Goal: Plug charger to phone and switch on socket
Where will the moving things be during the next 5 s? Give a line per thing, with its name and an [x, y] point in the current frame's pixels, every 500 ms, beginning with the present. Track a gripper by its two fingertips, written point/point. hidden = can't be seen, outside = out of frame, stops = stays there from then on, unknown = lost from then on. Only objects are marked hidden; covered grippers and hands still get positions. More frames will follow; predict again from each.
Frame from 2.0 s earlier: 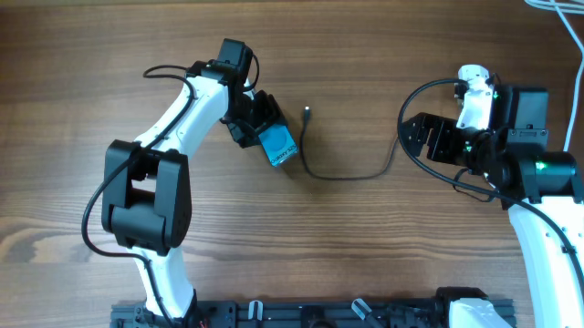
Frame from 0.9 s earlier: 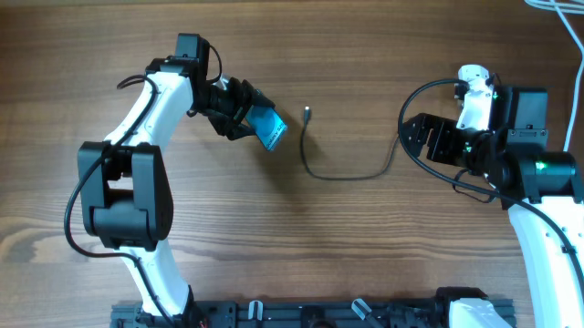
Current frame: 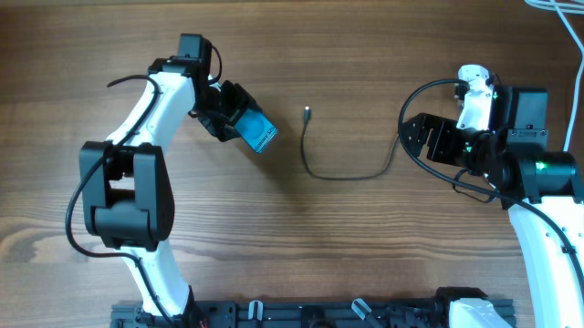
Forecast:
blue Galaxy smartphone: [251, 124] [255, 137] [253, 135] [252, 136] [251, 137] [251, 135] [252, 133] [252, 135] [248, 130] [248, 114] [261, 101]
robot's left gripper: [242, 133]/[259, 112] [241, 136]/[265, 124] [237, 132]/[264, 125] [237, 133]/[263, 128] [236, 134]/[263, 129] [237, 132]/[263, 128] [239, 130]/[266, 129] [239, 129]/[266, 130] [235, 117]/[262, 113] [233, 120]/[256, 104] [256, 111]/[267, 85]

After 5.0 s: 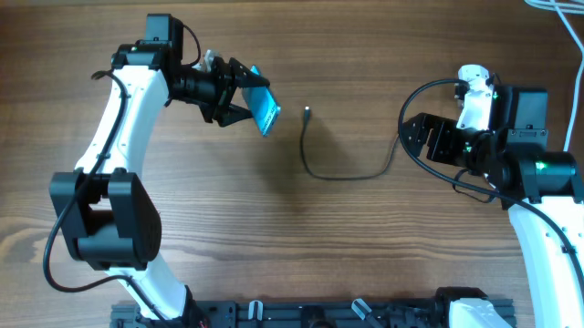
blue Galaxy smartphone: [261, 101] [270, 90] [270, 83] [254, 91] [246, 100] [265, 110] [273, 109] [274, 111] [286, 107] [298, 94] [287, 85]
robot's left gripper: [256, 111]/[267, 85] [269, 103]/[270, 68] [270, 100]/[270, 64] [248, 110]/[252, 78] [237, 115]/[243, 84] [261, 126]/[273, 97] [266, 126]/[277, 97] [267, 124]/[277, 96] [267, 122]/[277, 98] [271, 108]/[284, 88] [274, 94]/[282, 77]
robot's right gripper: [401, 129]/[442, 138] [401, 129]/[442, 139] [399, 129]/[439, 139] [382, 129]/[418, 137] [304, 118]/[333, 117] [268, 124]/[295, 125] [269, 121]/[283, 122] [275, 119]/[276, 119] [288, 117]/[289, 118] [297, 93]/[297, 94] [279, 87]/[279, 88]

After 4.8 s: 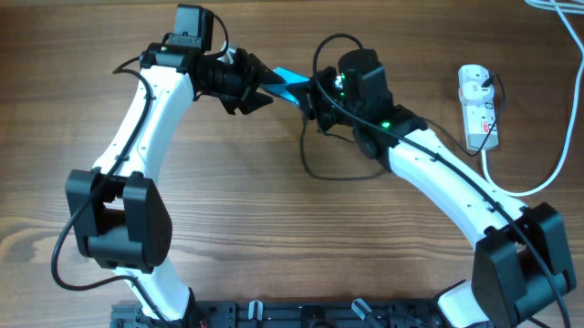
blue Galaxy smartphone: [291, 87] [280, 82] [278, 73] [271, 77] [234, 85] [214, 74] [212, 70] [214, 71] stops
robot's left gripper: [273, 98]/[283, 81] [276, 87]/[281, 73] [280, 71]/[280, 70] [276, 68]/[277, 68] [225, 82]/[225, 81] [209, 67]/[209, 67] [211, 64]/[211, 64] [213, 65]/[213, 64] stops
robot's right gripper: [288, 88]/[289, 89] [279, 84]/[279, 85] [281, 74]/[281, 76] [268, 69]/[270, 92] [288, 118]/[314, 125] [295, 92]/[315, 90] [298, 108]/[313, 106] [300, 118]/[313, 116] [299, 116]/[309, 115] [304, 117]/[313, 118] [305, 117]/[310, 118]

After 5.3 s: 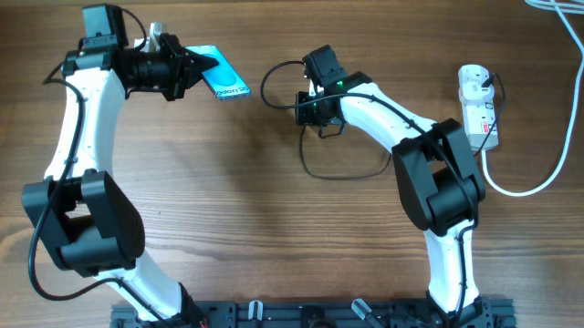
blue Galaxy smartphone: [217, 72] [217, 72] [217, 74] [219, 75] [237, 63] [250, 56] [256, 56] [259, 57] stops
black charger cable: [394, 146] [394, 154] [393, 156] [390, 155] [384, 152] [376, 152] [366, 158] stops
robot's left gripper: [216, 65]/[216, 65] [216, 65]/[216, 65] [216, 67]/[217, 67] [219, 69]/[219, 69] [235, 53]/[235, 53] [251, 43]/[251, 43] [260, 44]/[260, 44] [263, 45]/[263, 45] stops
robot's right gripper: [304, 117]/[305, 117] [304, 134]/[305, 134] [301, 140]/[308, 139] [298, 136]/[299, 136] [301, 92]/[302, 92] [281, 129]/[281, 129] [266, 136]/[266, 136] [264, 130]/[264, 130] [268, 124]/[268, 123] stops

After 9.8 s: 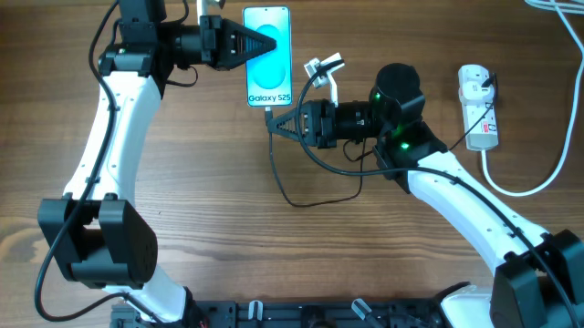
blue Galaxy smartphone: [268, 56] [269, 56] [270, 56] [273, 56] [275, 62] [271, 87] [262, 118] [266, 130] [264, 139] stops
black charger cable: [363, 158] [365, 156] [366, 156] [364, 157] [366, 158] [368, 166] [365, 173] [366, 176] stops
robot's left gripper: [273, 45]/[273, 45] [273, 45]/[273, 45] [273, 44]/[273, 44] [279, 46]/[279, 46] [283, 48]/[283, 48] [272, 78]/[272, 78] [263, 109]/[263, 109] [271, 125]/[271, 125] [263, 135]/[270, 132] [248, 137]/[262, 133] [207, 109]/[227, 106]
robot's right gripper: [270, 126]/[270, 126] [270, 127]/[270, 127] [274, 123]/[274, 123] [274, 122]/[274, 122] [284, 115]/[285, 113] [304, 119]/[311, 118] [328, 122]/[344, 122] [332, 121]/[349, 121] [332, 122]/[349, 121] [332, 122]/[349, 122] [357, 121]/[358, 121]

